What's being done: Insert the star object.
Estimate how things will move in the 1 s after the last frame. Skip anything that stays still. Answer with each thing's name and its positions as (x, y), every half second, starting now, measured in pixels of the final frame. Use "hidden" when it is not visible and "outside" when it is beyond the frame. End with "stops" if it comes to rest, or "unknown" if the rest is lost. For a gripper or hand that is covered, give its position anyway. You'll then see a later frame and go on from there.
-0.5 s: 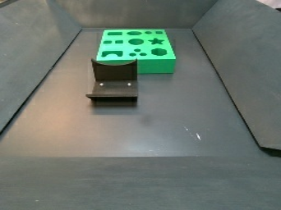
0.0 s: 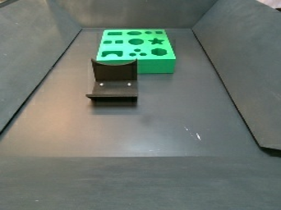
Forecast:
brown star-shaped peg: hidden (166, 5) (154, 25)

